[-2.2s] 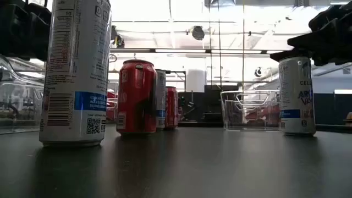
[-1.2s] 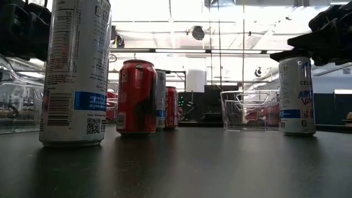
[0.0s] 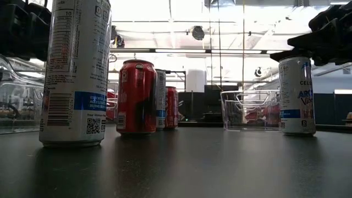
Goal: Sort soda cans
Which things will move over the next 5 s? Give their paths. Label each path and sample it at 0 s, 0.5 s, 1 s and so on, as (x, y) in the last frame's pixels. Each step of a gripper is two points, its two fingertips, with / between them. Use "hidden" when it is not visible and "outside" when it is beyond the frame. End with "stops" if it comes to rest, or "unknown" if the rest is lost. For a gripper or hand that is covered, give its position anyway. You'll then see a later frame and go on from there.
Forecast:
robot's left gripper: (93, 49)/(77, 33) (93, 48)/(77, 33) (93, 49)/(79, 33) (93, 34)/(79, 6) (92, 16)/outside (105, 4)/outside (144, 13)/outside (154, 43)/(155, 22) (148, 69)/(153, 50) (146, 87)/(155, 75) (141, 90)/(150, 81)

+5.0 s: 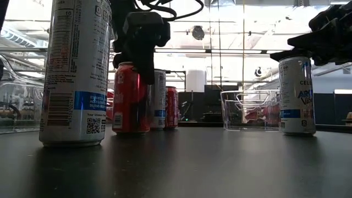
red soda can: (132, 98) (140, 96) (156, 88) (172, 80) (158, 64) (143, 47) (145, 61) (163, 65) (160, 63) (155, 70) (153, 74)
robot's left gripper: (141, 90)/(150, 81) (149, 84)/(161, 72) (163, 69)/(177, 50) (185, 66)/(202, 46) (169, 41)/(170, 8) (181, 27)/outside (189, 39)/outside (193, 45)/outside (188, 40)/outside (179, 50)/(200, 10) (181, 50)/(204, 8)

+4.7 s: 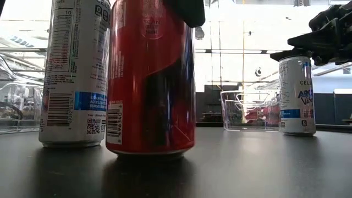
red soda can: (151, 74) (154, 74) (158, 74) (160, 76) stops
robot's left gripper: (179, 51)/(200, 11) (181, 49)/(203, 6) (184, 51)/(209, 13) (186, 49)/outside (216, 4)/outside (225, 8)/outside (225, 9)/outside (226, 8)/outside (220, 10)/outside (166, 20)/outside (117, 24)/(110, 0)
robot's right gripper: (287, 41)/(270, 55) (287, 41)/(270, 55) (287, 41)/(270, 55) (287, 41)/(270, 55) (287, 41)/(270, 55) (287, 41)/(270, 55) (285, 41)/(270, 55) outside/(272, 23) outside/(241, 11) outside/(202, 7) (157, 15)/(169, 33)

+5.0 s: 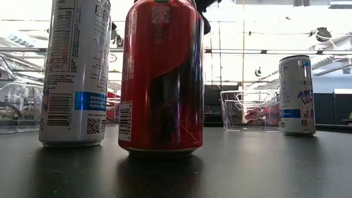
robot's left gripper: (117, 24)/(110, 0) (110, 30)/(104, 5) (109, 31)/(106, 5) stops
robot's right gripper: (157, 15)/(169, 33) (152, 53)/(167, 64) (159, 58)/(171, 67) (158, 56)/(167, 66) (154, 62)/(163, 71) (150, 68)/(160, 75) (145, 74)/(155, 80) (146, 72)/(153, 77) (160, 41)/(167, 52) (207, 1)/(216, 16) outside/(243, 13)

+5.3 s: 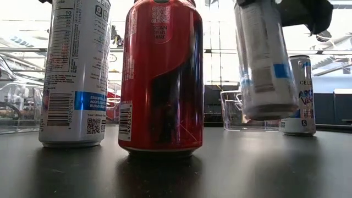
white and blue Celsius can: (265, 58) (270, 77) (272, 75) stops
robot's right gripper: (239, 5)/(249, 28) (242, 20)/(252, 41) (253, 13)/(261, 38) (253, 11)/(263, 42) (254, 13)/(263, 43) (255, 4)/(265, 43) outside outside outside/(182, 17) (160, 52)/(179, 63) (159, 82)/(179, 88)

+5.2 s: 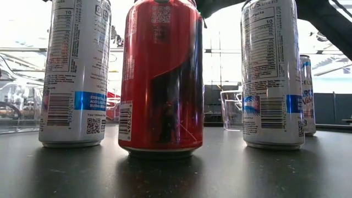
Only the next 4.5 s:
red Coca-Cola can: hidden hidden hidden hidden (196, 36) (234, 14) (282, 17) (309, 53) (328, 95) (327, 96)
robot's right gripper: (155, 86)/(176, 92) (159, 95)/(179, 100) (163, 101)/(181, 103) (170, 90)/(185, 92) (190, 25)/(208, 32) outside outside/(298, 5) (291, 44)/(317, 51) (304, 83)/(331, 87) (298, 82)/(331, 89)

